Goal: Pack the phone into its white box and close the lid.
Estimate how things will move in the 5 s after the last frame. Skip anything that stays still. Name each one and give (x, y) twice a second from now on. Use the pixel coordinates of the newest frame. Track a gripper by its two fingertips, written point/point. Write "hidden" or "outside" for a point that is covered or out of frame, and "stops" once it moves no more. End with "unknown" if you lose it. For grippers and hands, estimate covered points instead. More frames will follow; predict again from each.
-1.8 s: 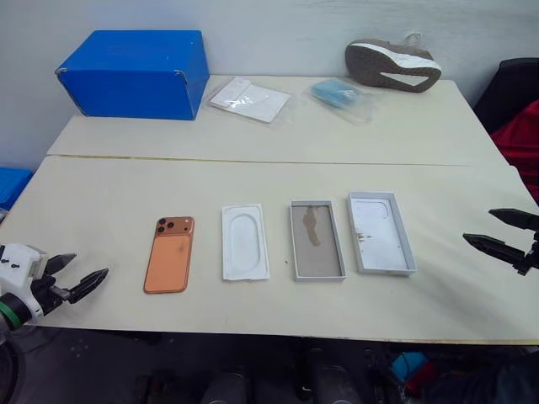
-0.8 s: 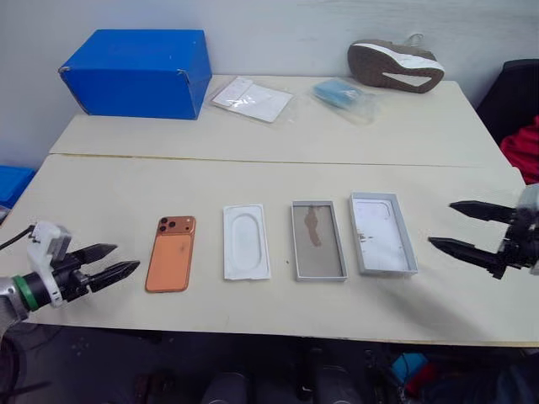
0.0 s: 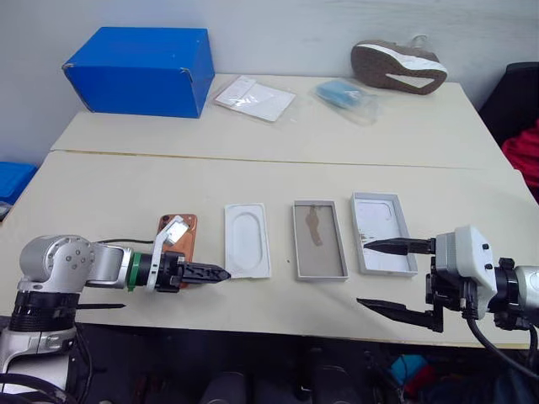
white insert tray: (248, 241) (253, 240) (258, 241) (260, 241) (262, 241) (261, 238) (250, 226) (233, 215) (240, 222) (259, 227) (268, 229)
box base with grey-brown interior: (320, 241) (322, 240) (322, 240) (322, 240) (323, 240) (321, 240) (319, 239) (319, 240) (312, 243) (299, 244) (319, 244)
left gripper: (231, 275)/(224, 277) (239, 269)/(232, 272) (246, 264)/(240, 267) (250, 262)/(244, 265) (254, 262)/(249, 265) (254, 260)/(250, 262) (237, 250)/(233, 252) (216, 242)/(211, 244) (221, 247)/(216, 249) (239, 252)/(234, 253) (248, 253)/(243, 255)
right gripper: (363, 246)/(356, 300) (364, 249)/(355, 302) (366, 251)/(356, 303) (366, 250)/(355, 301) (364, 248)/(353, 298) (362, 247)/(351, 297) (348, 248)/(339, 296) (324, 263)/(320, 291) (309, 282)/(307, 287) (298, 281)/(296, 286) (317, 280)/(314, 285)

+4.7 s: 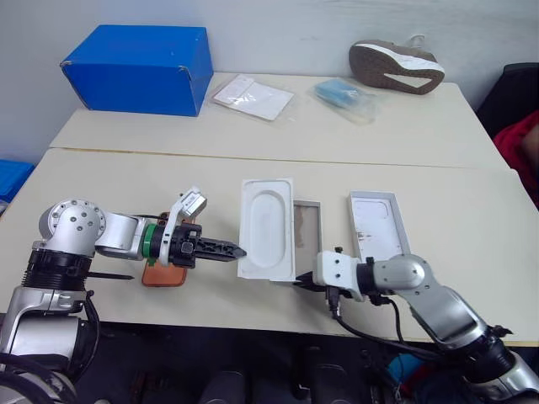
white insert tray: (267, 229) (269, 230) (295, 236) (320, 243) (332, 246) stops
box base with grey-brown interior: (296, 242) (335, 245) (322, 251) (332, 253) stops
white box lid with phone picture: (382, 233) (387, 233) (385, 234) (392, 236) stops
left gripper: (247, 253)/(242, 255) (249, 253)/(244, 254) (274, 258)/(269, 259) (298, 261)/(293, 262) (315, 262)/(309, 263) (318, 262)/(311, 263) (320, 249)/(305, 257) (317, 249)/(315, 263) (296, 242)/(298, 249) (285, 244)/(287, 247) (287, 239)/(289, 243)
right gripper: (295, 279)/(292, 284) (331, 281)/(329, 286) (322, 287)/(319, 292) (347, 259)/(341, 309) (399, 256)/(380, 305) (398, 257)/(378, 305) (395, 257)/(375, 303) (389, 256)/(370, 302) (351, 252)/(344, 270) (329, 248)/(328, 251) (326, 243)/(324, 246)

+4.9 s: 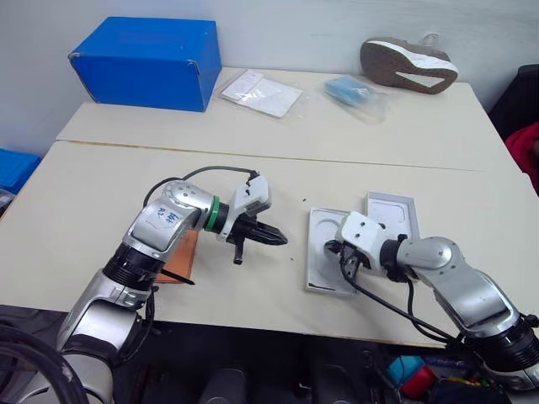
orange phone: (174, 245) (174, 245) (174, 245) (174, 245) (174, 245) (179, 245) (199, 246) (212, 249) stops
white insert tray: (331, 250) (331, 250) (331, 250) (331, 250) (331, 250) (334, 251) (341, 253) (342, 255) (341, 256) stops
box base with grey-brown interior: (332, 252) (332, 252) (332, 252) (332, 252) (332, 252) (334, 253) (341, 255) (342, 257) (341, 258) stops
white box lid with phone picture: (393, 235) (393, 235) (393, 235) (393, 235) (393, 235) (397, 237) (406, 241) (407, 243) (405, 243) stops
left gripper: (286, 239)/(288, 242) (290, 240)/(291, 243) (274, 232)/(275, 235) (202, 243)/(197, 246) (158, 249)/(152, 251) (164, 246)/(158, 249) (192, 247)/(184, 250) (210, 251)/(197, 253) (220, 255)/(203, 257) (227, 260)/(209, 261) (221, 265)/(212, 267)
right gripper: (326, 243)/(324, 247) (324, 240)/(323, 243) (327, 242)/(326, 247) (324, 234)/(321, 267) (287, 229)/(285, 269) (247, 244)/(245, 259) (234, 253)/(233, 257) stops

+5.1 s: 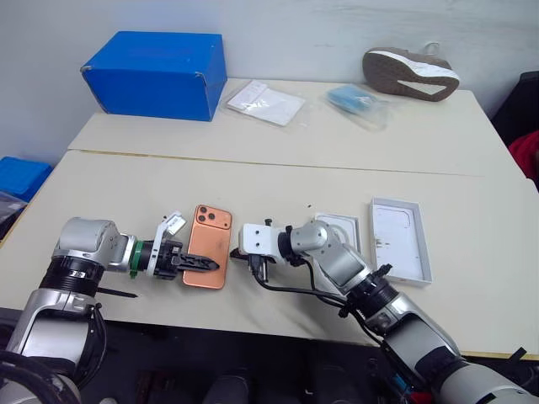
orange phone: (208, 247) (246, 231) (313, 243) (337, 239) (339, 248) (340, 251) (337, 249) (338, 249) stops
left gripper: (220, 267)/(212, 268) (257, 255)/(249, 257) (323, 268)/(316, 268) (349, 260)/(340, 262) (362, 265)/(344, 263) (378, 268)/(343, 266) (370, 270)/(337, 268) (366, 274)/(333, 269) (354, 270)/(326, 264) (332, 244)/(320, 245) (318, 233)/(317, 236)
right gripper: (231, 252)/(229, 255) (315, 233)/(312, 261) (400, 249)/(381, 295) (400, 243)/(376, 286) (398, 242)/(373, 284) (399, 242)/(373, 284) (396, 241)/(370, 282) (393, 241)/(367, 282) (392, 241)/(366, 281) (392, 240)/(366, 281) (376, 248)/(360, 276)

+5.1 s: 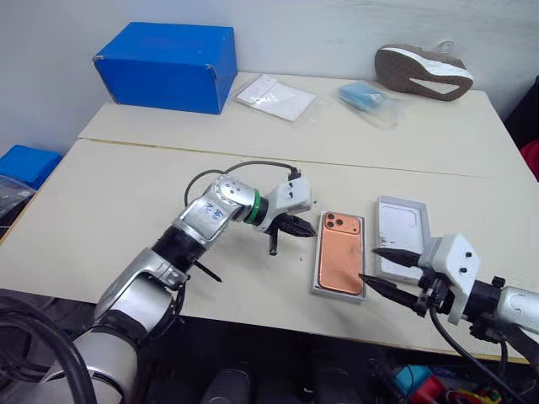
white box lid with phone picture: (404, 240) (408, 241) (405, 240) (403, 239) (400, 238) (400, 238) (401, 214) (307, 217) (298, 226) (296, 235) (304, 237)
left gripper: (315, 231)/(317, 235) (331, 223)/(331, 226) (327, 224)/(327, 228) (304, 210)/(302, 229) (301, 201)/(296, 240) (296, 201)/(293, 243) (291, 209)/(287, 249) (283, 212)/(280, 250) (278, 211)/(277, 247) (273, 210)/(275, 245) (286, 226)/(288, 242)
right gripper: (372, 250)/(358, 274) (338, 263)/(337, 266) (336, 260)/(335, 263) (387, 237)/(386, 240) (385, 234)/(369, 236) (379, 237)/(373, 237) (385, 214)/(379, 215) (301, 215)/(296, 211) (295, 220)/(290, 215) (297, 226)/(292, 220) (313, 230)/(309, 223)

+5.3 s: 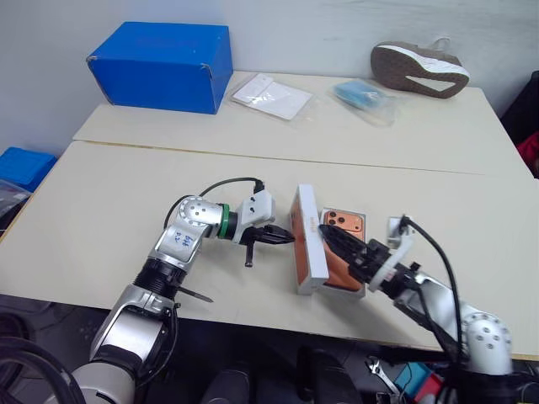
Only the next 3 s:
white box lid with phone picture: (309, 239) (325, 245) (335, 249) (344, 251) stops
left gripper: (294, 237)/(295, 240) (316, 230)/(316, 234) (319, 224)/(319, 229) (321, 228)/(323, 232) (314, 227)/(316, 231) (322, 226)/(323, 230) (335, 229)/(336, 233)
right gripper: (323, 233)/(319, 226) (354, 259)/(349, 261) (353, 286)/(351, 290) (343, 299)/(341, 302) (340, 298)/(338, 302) (342, 281)/(340, 285) (350, 265)/(348, 268)

